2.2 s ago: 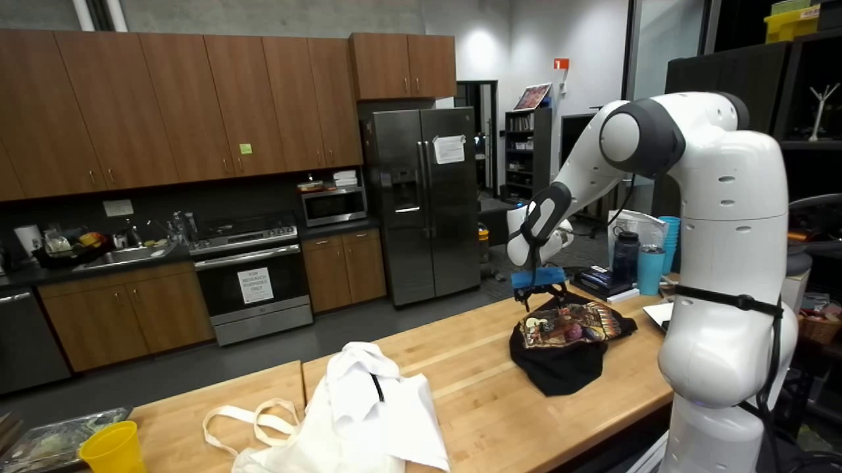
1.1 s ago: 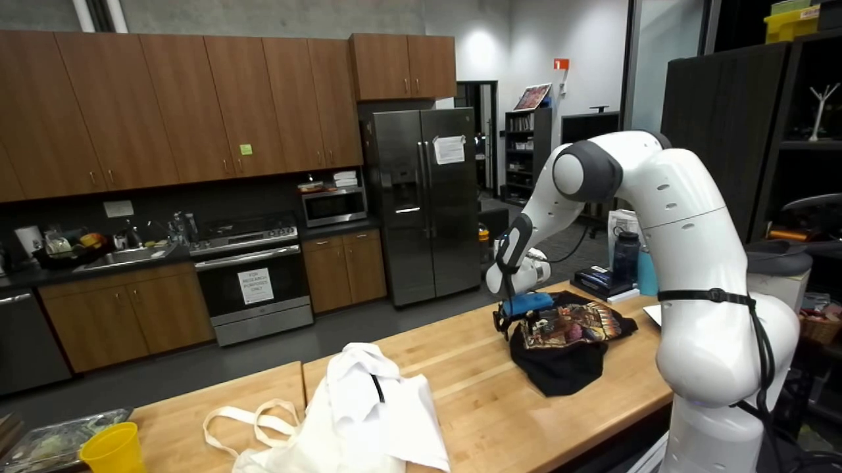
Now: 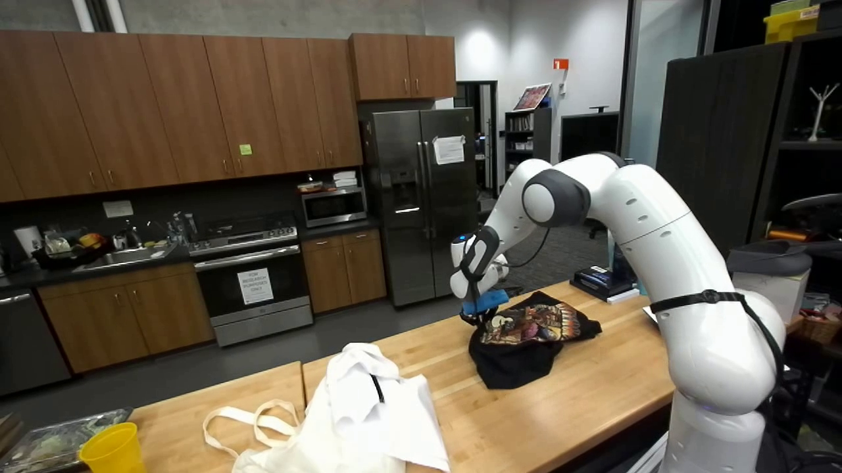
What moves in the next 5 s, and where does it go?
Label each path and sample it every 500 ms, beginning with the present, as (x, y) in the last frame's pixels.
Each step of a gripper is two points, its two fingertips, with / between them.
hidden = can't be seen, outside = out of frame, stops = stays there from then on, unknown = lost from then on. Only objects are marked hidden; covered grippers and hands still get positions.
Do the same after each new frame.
black printed T-shirt: (529, 340) (469, 339) (413, 330) (391, 312) (370, 304) (361, 305) (359, 307) (352, 330) (346, 353) (340, 362) (334, 369)
white garment with black trim: (383, 403) (384, 403) (385, 403) (385, 401) (385, 402) (385, 403) (385, 405) (387, 412) (389, 419) (389, 424) (388, 428)
gripper: (484, 330)/(482, 330) (423, 309)/(422, 309) (386, 281)/(385, 282) (376, 248)/(374, 249) (359, 226)/(357, 226) (342, 234)/(340, 235) (341, 238)/(339, 239) (332, 285)/(330, 285) (308, 325)/(306, 325) (295, 357)/(293, 358) (309, 364)/(294, 368)

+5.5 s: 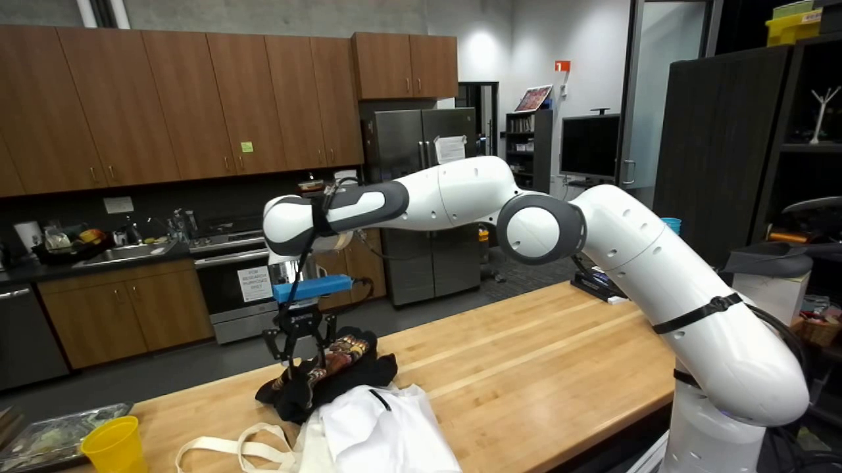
gripper: (323, 368)/(295, 377) (337, 360)/(300, 375) (341, 369)/(309, 384) (343, 377)/(316, 390) stops

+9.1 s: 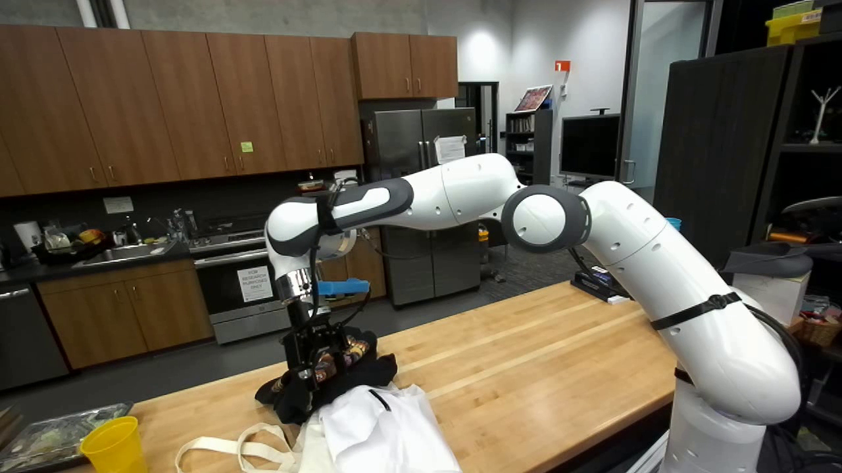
gripper: (344, 377)/(317, 390) (344, 377)/(317, 390) (344, 377)/(317, 390) (344, 377)/(317, 390) (344, 377)/(317, 390) (344, 377)/(317, 390) (344, 377)/(317, 390) (344, 377)/(317, 390) (344, 377)/(317, 390) (344, 377)/(317, 390) (368, 367)/(348, 389)

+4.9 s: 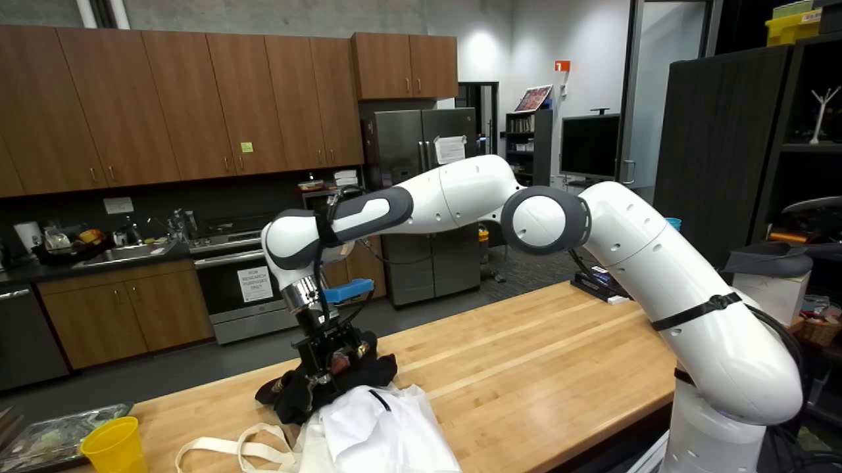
black printed T-shirt: (329, 376) (327, 376) (326, 377) (325, 377) (324, 378) (324, 378) (325, 376) (317, 363) (317, 336) (337, 317) (357, 297)
gripper: (360, 373)/(337, 392) (345, 353)/(326, 378) (323, 349)/(307, 375) (307, 377)/(288, 402) (298, 407)/(287, 418) (291, 395)/(289, 397) (316, 356)/(313, 359) (307, 285)/(303, 287) (310, 259)/(306, 261) (313, 258)/(309, 260) (354, 192)/(350, 194)

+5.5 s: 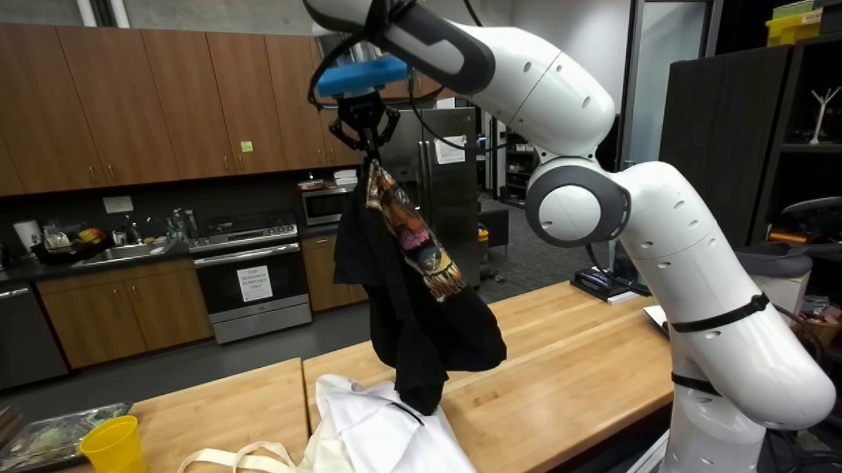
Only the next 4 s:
black printed T-shirt: (413, 282) (392, 285) (442, 253) (502, 239) (485, 236) (562, 220) (568, 232) (556, 251) (545, 269)
gripper: (380, 167)/(376, 168) (385, 169)/(381, 170) (442, 130)/(438, 130) (482, 106)/(478, 107) (495, 110)/(492, 110) (568, 104)/(565, 104) (590, 122)/(587, 123) (582, 145)/(580, 146) (549, 164)/(546, 165)

